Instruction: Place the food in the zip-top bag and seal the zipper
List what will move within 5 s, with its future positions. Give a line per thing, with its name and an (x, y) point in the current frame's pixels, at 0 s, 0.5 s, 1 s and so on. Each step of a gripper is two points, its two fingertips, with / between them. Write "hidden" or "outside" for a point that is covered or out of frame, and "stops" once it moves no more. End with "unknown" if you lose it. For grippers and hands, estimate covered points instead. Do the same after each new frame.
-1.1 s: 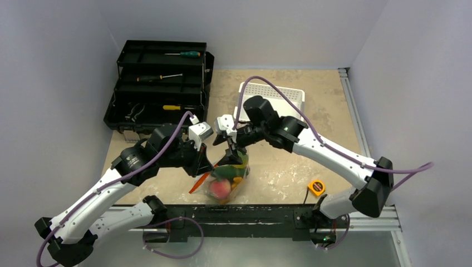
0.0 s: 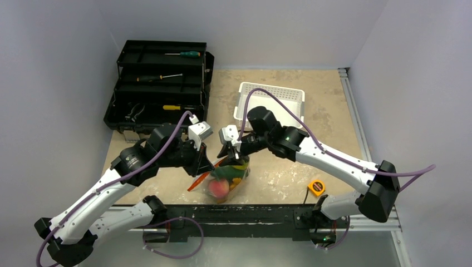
clear zip-top bag of food: (225, 178) (224, 178) (225, 175) (229, 171) (234, 167) (234, 170) (223, 191) (231, 179) (240, 170) stops
robot's left gripper: (214, 167)/(214, 167) (213, 167)/(214, 167) (214, 163)/(214, 163) (211, 162)/(211, 162) (208, 163)/(208, 163) (181, 149)/(193, 156) (153, 148)/(169, 152) (154, 151)/(170, 155) (151, 155)/(166, 158) (144, 156)/(160, 160) (127, 156)/(144, 160)
robot's right gripper: (219, 165)/(217, 160) (218, 162)/(218, 161) (223, 155)/(223, 155) (235, 149)/(235, 149) (241, 148)/(241, 148) (235, 151)/(235, 151) (225, 172)/(225, 172) (235, 149)/(235, 149) (251, 148)/(251, 148) (253, 147)/(257, 146) (254, 130)/(274, 124)

